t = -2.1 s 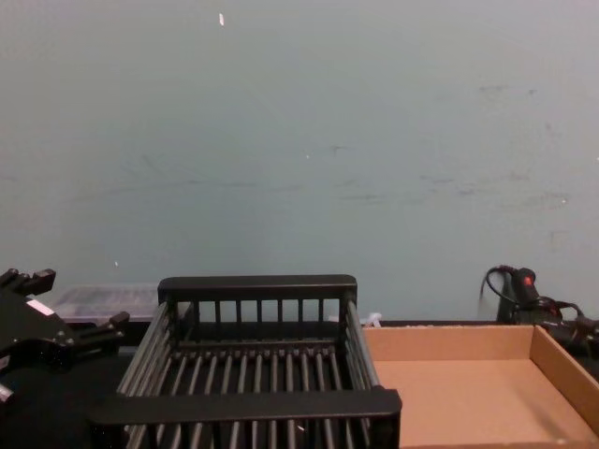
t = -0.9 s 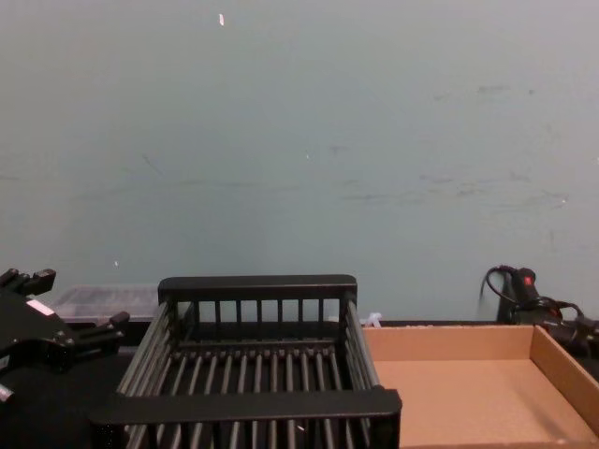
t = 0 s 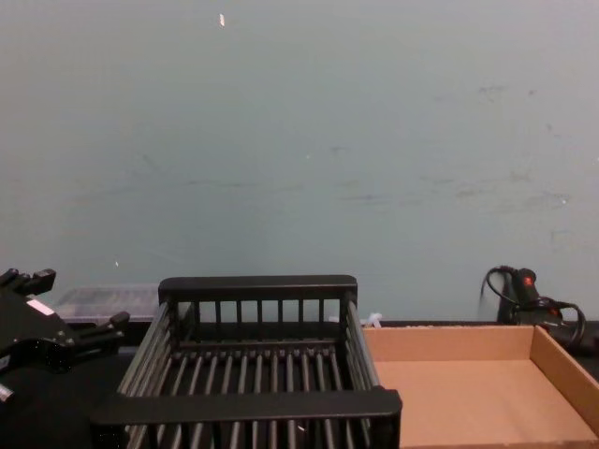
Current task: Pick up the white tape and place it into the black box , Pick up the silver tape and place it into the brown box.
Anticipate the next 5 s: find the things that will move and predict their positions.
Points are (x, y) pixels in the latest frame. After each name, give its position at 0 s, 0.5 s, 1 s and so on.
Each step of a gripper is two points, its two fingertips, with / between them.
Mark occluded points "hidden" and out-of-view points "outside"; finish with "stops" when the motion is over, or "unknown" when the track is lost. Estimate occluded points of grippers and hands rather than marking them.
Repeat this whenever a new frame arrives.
robot's right gripper: (597, 331)/outside outside outside outside outside outside outside outside outside outside outside

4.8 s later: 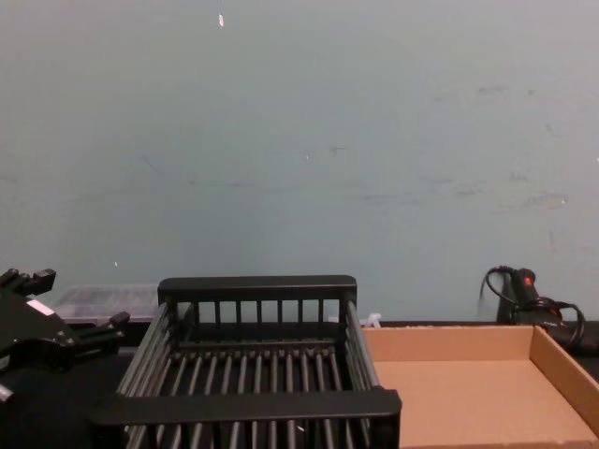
white tape roll: hidden hidden (595, 444) (580, 424) (556, 390) (507, 355) (439, 323) (385, 314) (350, 304) (323, 307) (305, 308)
robot's right gripper: outside outside outside outside outside (537, 318)/(543, 315) (468, 286)/(474, 284) (417, 280)/(423, 278) (384, 270)/(390, 268) (354, 272)/(360, 269) (331, 274)/(337, 271)

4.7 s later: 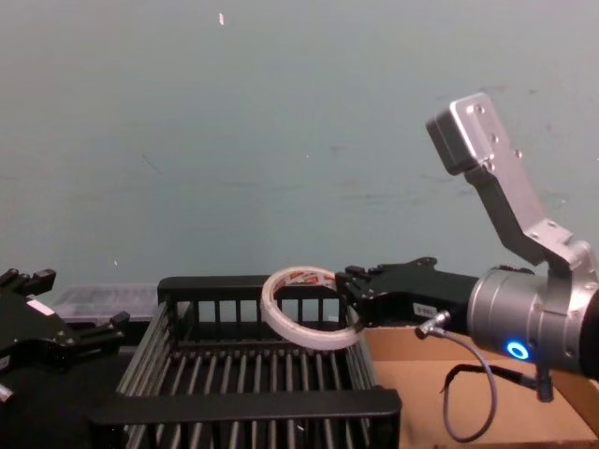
white tape roll: (312, 308) (301, 309) (296, 320) (298, 360) (297, 399) stops
robot's right gripper: (344, 273)/(350, 270) (325, 274)/(331, 271) (327, 274)/(333, 271) (322, 276)/(336, 269) (306, 282)/(347, 263) (308, 294)/(365, 268) (327, 302)/(386, 276) (359, 305)/(420, 278) (391, 340)/(453, 306) (420, 405)/(480, 358) outside/(481, 431)

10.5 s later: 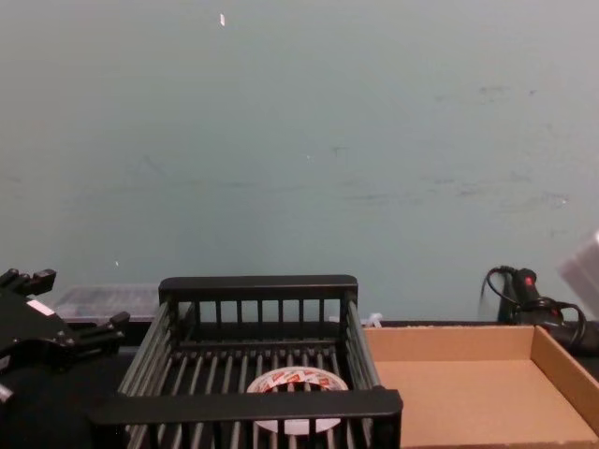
silver tape roll: hidden hidden (391, 439) (421, 392) (449, 349) (469, 322) (477, 318) (481, 320) (479, 335) (476, 349) (477, 360)
robot's right gripper: outside outside/(411, 446) (407, 396)/(416, 389) (425, 364)/(435, 359) (468, 311)/(479, 308) (490, 288)/(501, 287) (497, 283)/(508, 282) (500, 292)/(511, 290) (495, 307)/(506, 305) (493, 323)/(503, 322) (493, 326)/(504, 324)

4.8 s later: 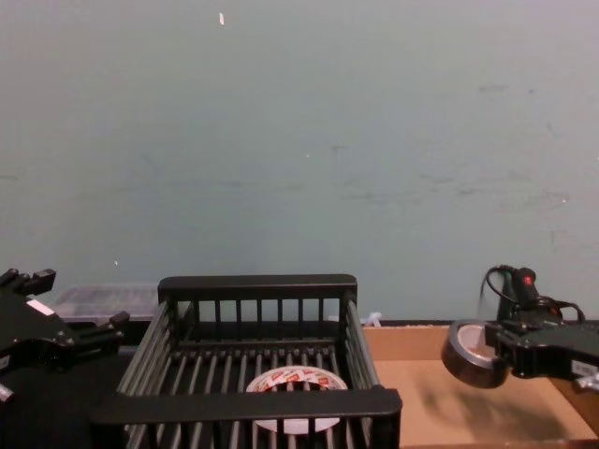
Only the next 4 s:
silver tape roll: (475, 354) (478, 369) (481, 385) (484, 401) stops
robot's right gripper: (493, 326)/(503, 324) (493, 326)/(504, 324) (475, 327)/(514, 320) (462, 326)/(526, 314) (468, 322)/(536, 306) (497, 326)/(570, 305) (521, 337)/(597, 315) (526, 352)/outside (526, 351)/outside

